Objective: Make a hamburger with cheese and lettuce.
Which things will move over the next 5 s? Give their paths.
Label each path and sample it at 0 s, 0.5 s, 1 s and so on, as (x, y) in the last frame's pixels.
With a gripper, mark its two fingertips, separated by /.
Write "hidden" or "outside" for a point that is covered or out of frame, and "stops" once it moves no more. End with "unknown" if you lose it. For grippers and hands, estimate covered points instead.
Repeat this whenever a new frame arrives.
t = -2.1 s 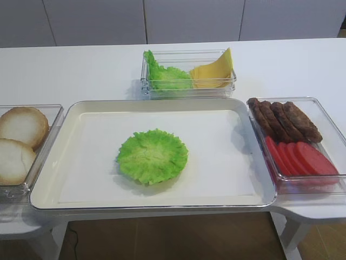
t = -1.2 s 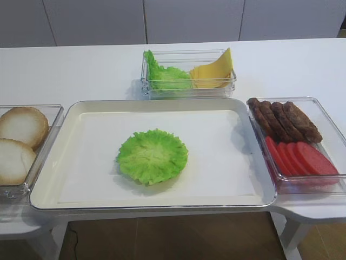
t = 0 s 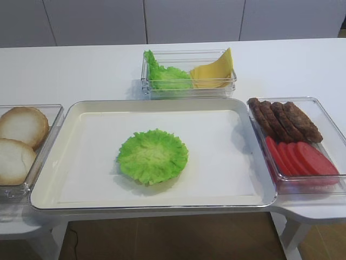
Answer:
robot's right gripper: outside outside outside outside (320, 37)/(343, 42) (314, 36)/(336, 42) (308, 75)/(330, 79) (283, 121)/(306, 119) (263, 139)/(284, 135) (262, 152)/(281, 146) (265, 149)/(273, 147)

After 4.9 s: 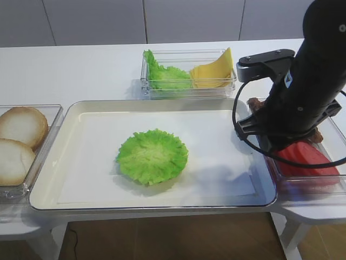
red tomato slice: (279, 157) (282, 152) (287, 134) (271, 112) (243, 87) (201, 100) (179, 120) (171, 127) (166, 133) (162, 139) (153, 149)
robot's right gripper: (264, 149)/(274, 147) (267, 147)/(272, 146) (277, 120)/(281, 119) (292, 88)/(297, 87) (255, 46)/(260, 44) (187, 86)/(190, 84) (165, 110)/(168, 107) (156, 114)/(159, 111) (154, 121)/(157, 119) (147, 130)/(159, 119) (129, 146)/(158, 127)

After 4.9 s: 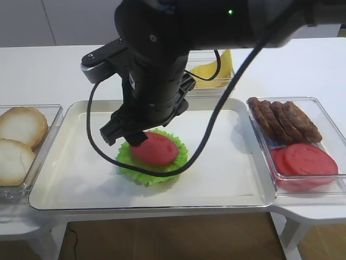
robot's right gripper: (135, 141)/(159, 123) (125, 151)/(159, 129) (217, 81)/(253, 71) (337, 44)/outside outside outside stops

